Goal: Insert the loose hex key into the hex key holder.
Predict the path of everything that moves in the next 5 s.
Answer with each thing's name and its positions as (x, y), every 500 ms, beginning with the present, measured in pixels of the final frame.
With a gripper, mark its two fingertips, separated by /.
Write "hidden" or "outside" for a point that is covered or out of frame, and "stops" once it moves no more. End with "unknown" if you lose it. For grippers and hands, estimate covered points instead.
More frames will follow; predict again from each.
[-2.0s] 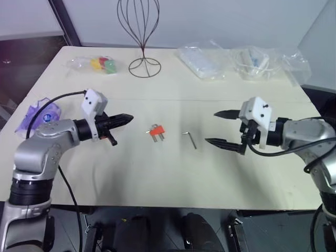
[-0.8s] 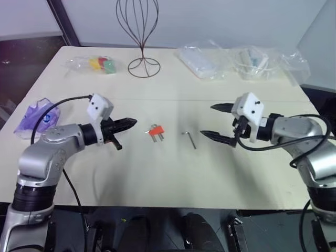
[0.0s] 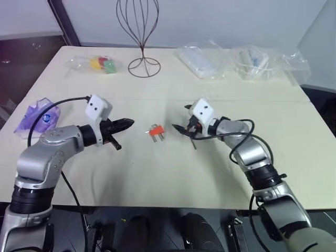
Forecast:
orange hex key holder with keys: (156, 132) (152, 132) (148, 133) (144, 134) (143, 134) (144, 134) (144, 134) (144, 134) (143, 134) (141, 133) (144, 129)
left gripper: (134, 121)/(132, 123) (130, 123)/(128, 125) (129, 123)/(126, 125) (127, 123)/(124, 125) (127, 123)/(124, 125) (127, 123)/(124, 125) (129, 121)/(126, 123) stops
right gripper: (172, 124)/(184, 107) (162, 132)/(173, 115) (153, 138)/(164, 120) (146, 141)/(155, 123) (143, 146)/(151, 128) (143, 148)/(149, 129) (144, 145)/(150, 127) (149, 141)/(155, 122) (148, 139)/(154, 121) (144, 137)/(148, 129) (148, 133)/(152, 125)

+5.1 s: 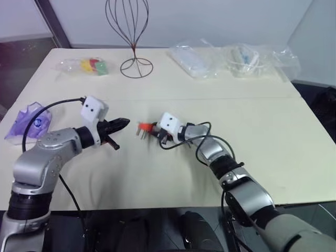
orange hex key holder with keys: (145, 128) (158, 114) (166, 103) (163, 100) (161, 101) (159, 101) (159, 101) (160, 101) (160, 101) (157, 99) (148, 93)
left gripper: (130, 120)/(128, 122) (144, 113)/(139, 109) (158, 108)/(150, 97) (164, 105)/(155, 94) (166, 105)/(155, 96) (167, 105)/(155, 97) (169, 106)/(157, 97) (169, 102)/(160, 97) (169, 99)/(163, 98) (165, 97)/(160, 96) (156, 92)/(152, 91)
right gripper: (149, 132)/(152, 124) (162, 118)/(165, 108) (171, 109)/(173, 97) (169, 106)/(170, 93) (168, 107)/(168, 93) (167, 107)/(167, 93) (166, 107)/(167, 92) (166, 107)/(167, 92) (166, 107)/(167, 92) (168, 119)/(173, 92) (180, 137)/(191, 127)

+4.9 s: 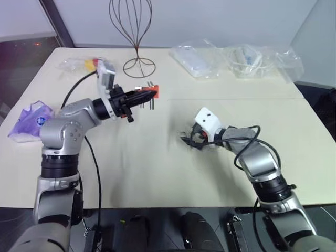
orange hex key holder with keys: (149, 93) (146, 92) (146, 92) (150, 88) (158, 80) (158, 82) (159, 81) (159, 80) stops
metal L-shaped hex key: (187, 138) (187, 138) (188, 137) (188, 102) (184, 47) (167, 55) stops
left gripper: (157, 92)/(152, 91) (154, 90)/(150, 90) (153, 91)/(149, 90) (158, 86)/(153, 85) (166, 78)/(161, 77) (166, 79)/(162, 79) (167, 79)/(162, 78) (167, 78)/(163, 77) stops
right gripper: (180, 138)/(192, 127) (179, 135)/(188, 127) (183, 133)/(187, 130) (185, 94)/(188, 93) (185, 30)/(189, 30) (166, 38)/(169, 38) (164, 40)/(167, 40) (165, 38)/(168, 38) stops

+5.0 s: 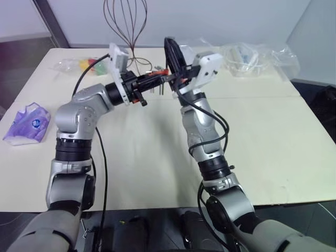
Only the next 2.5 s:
orange hex key holder with keys: (159, 78) (160, 74) (162, 80) (170, 107) (178, 126) (183, 138)
metal L-shaped hex key: (167, 55) (169, 73) (170, 81) (177, 107) (185, 127) (190, 138)
left gripper: (167, 76)/(163, 75) (167, 71)/(163, 70) (170, 77)/(165, 77) (175, 103)/(171, 104) (180, 121)/(176, 123) (175, 129)/(161, 122)
right gripper: (165, 37)/(169, 37) (158, 47)/(174, 45) (175, 77)/(202, 66) (190, 93)/(216, 81) (196, 109)/(222, 95) (200, 125)/(222, 110)

